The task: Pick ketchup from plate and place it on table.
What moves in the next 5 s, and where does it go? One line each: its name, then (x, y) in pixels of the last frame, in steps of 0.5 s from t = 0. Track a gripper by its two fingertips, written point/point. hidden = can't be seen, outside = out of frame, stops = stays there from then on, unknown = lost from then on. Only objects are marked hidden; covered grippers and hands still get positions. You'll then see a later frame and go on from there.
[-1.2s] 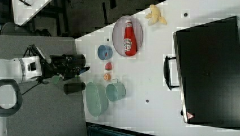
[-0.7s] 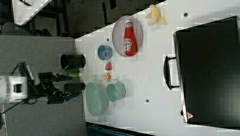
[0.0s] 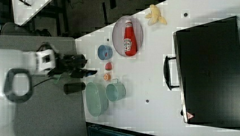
red ketchup bottle: (129, 39) (129, 39) (129, 39) (129, 39) (129, 38) (122, 37) (114, 36) (105, 35) (109, 50) (117, 64) (137, 71)
black robot gripper: (97, 72)/(87, 61) (109, 61)/(99, 55) (121, 51)/(110, 49) (131, 45)/(119, 46) (138, 46)/(128, 46) (132, 45)/(122, 45) (123, 44)/(113, 45) (114, 43)/(105, 44) (117, 60)/(108, 59) (124, 76)/(115, 73) (143, 81)/(133, 77)

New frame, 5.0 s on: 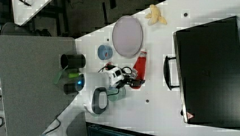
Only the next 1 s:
red ketchup bottle: (139, 71) (143, 74) (145, 75)
black robot gripper: (145, 82)/(135, 78) (135, 78)/(124, 72) (130, 77)/(118, 69)

